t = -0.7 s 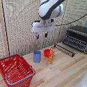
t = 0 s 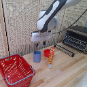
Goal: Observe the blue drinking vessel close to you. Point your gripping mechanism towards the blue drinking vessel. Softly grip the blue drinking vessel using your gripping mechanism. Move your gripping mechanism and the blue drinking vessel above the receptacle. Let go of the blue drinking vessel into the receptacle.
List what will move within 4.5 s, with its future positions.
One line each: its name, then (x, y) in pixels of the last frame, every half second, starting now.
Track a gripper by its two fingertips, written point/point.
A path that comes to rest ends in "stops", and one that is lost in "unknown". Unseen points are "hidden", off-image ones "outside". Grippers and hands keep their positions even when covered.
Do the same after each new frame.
blue cup: (37, 57) (37, 57) (37, 57) (38, 56) (39, 55) (35, 51) (31, 47) (26, 42) (20, 54) (17, 61)
gripper: (44, 45)/(38, 46) (47, 54)/(40, 56) (46, 55)/(40, 57) (44, 56)/(42, 56) (43, 54)/(43, 54) (43, 48)/(42, 48) (38, 43)/(38, 43) (31, 42)/(30, 42) (23, 47)/(23, 47) (22, 63)/(22, 63)

